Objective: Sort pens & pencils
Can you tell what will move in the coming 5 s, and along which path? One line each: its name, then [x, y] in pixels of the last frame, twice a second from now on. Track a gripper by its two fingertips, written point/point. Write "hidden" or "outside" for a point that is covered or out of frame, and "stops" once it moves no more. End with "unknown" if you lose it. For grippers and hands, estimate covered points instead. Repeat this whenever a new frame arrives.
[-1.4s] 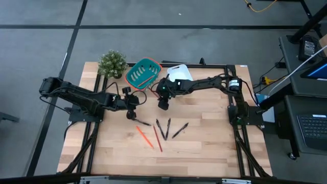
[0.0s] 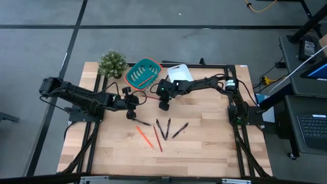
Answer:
dark red pencil: [154, 98] [157, 104] [159, 112] stops
robot's left gripper: [138, 99]/[139, 102] [138, 99]/[139, 102] [138, 101]/[139, 104] [142, 102]/[142, 105] [145, 101]/[145, 104] [150, 102]/[150, 105] [155, 105]/[155, 108] [161, 106]/[161, 109] [160, 110]/[159, 113] [161, 111]/[160, 114] [160, 113]/[160, 116]
robot's right gripper: [161, 102]/[162, 101] [164, 108]/[164, 108] [169, 115]/[169, 115] [167, 113]/[168, 110] [165, 110]/[165, 105] [170, 104]/[170, 99] [178, 98]/[179, 92] [183, 102]/[183, 97] [183, 98]/[184, 93] stops

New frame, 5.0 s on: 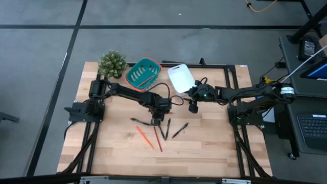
dark red pencil: [160, 112] [160, 112] [160, 112] [160, 112] [160, 112] [160, 112] [160, 112] [159, 112] [158, 112] [158, 107] [157, 100]
robot's left gripper: [160, 113]/[160, 116] [160, 114]/[160, 117] [163, 113]/[163, 116] [161, 109]/[161, 112] [161, 112]/[161, 114] [160, 112]/[160, 115] [160, 113]/[160, 114] [161, 113]/[160, 113] [160, 112]/[160, 112] [160, 107]/[160, 108] [157, 101]/[157, 101]

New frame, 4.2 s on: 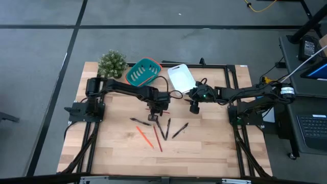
dark red pencil: [157, 111] [159, 104] [155, 98] [152, 91] [150, 94] [149, 97] stops
robot's left gripper: [159, 111]/[159, 111] [160, 104]/[160, 105] [154, 99]/[154, 99] [149, 87]/[149, 87] [148, 86]/[148, 86] [153, 98]/[153, 100] [151, 98]/[152, 100] [146, 96]/[148, 98] [148, 96]/[150, 98] [148, 99]/[150, 101] [148, 100]/[150, 101]

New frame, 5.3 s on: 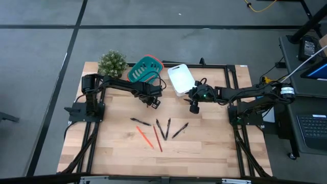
dark red pencil: [149, 97] [148, 104] [147, 112] [147, 118] stops
robot's left gripper: [147, 102]/[149, 103] [145, 104]/[145, 105] [144, 115]/[144, 115] [143, 121]/[143, 121] [144, 118]/[145, 121] [150, 114]/[151, 117] [149, 116]/[150, 119] [145, 118]/[146, 121] stops

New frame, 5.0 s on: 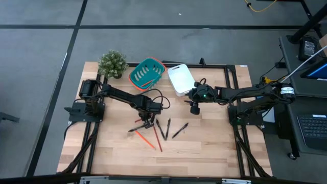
dark red pencil: [146, 118] [146, 117] [146, 116] [146, 109] [146, 97] [146, 86] [146, 77] [148, 75] [150, 78] stops
robot's left gripper: [145, 119]/[145, 119] [145, 119]/[145, 119] [145, 118]/[145, 118] [146, 112]/[146, 112] [147, 98]/[147, 99] [148, 86]/[148, 86] [146, 77]/[146, 77] [146, 75]/[146, 75] [148, 78]/[148, 78] [147, 94]/[147, 94] [149, 110]/[149, 112]

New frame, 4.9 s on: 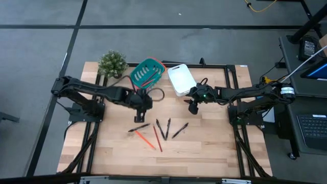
orange pencil: [145, 140] [145, 140] [145, 140] [145, 140] [145, 140] [145, 140] [145, 140] hidden hidden hidden [145, 127]
robot's left gripper: [149, 107]/[149, 108] [144, 123]/[144, 126] [146, 132]/[145, 136] [146, 138]/[144, 141] [145, 138]/[144, 141] [145, 137]/[143, 139] [144, 136]/[143, 139] [144, 137]/[144, 138] [144, 137]/[144, 138] [144, 136]/[144, 136] [145, 127]/[145, 127]
robot's right gripper: [184, 101]/[186, 96] [183, 105]/[185, 100] [183, 105]/[184, 100] [183, 110]/[184, 104] [183, 112]/[184, 107] stops

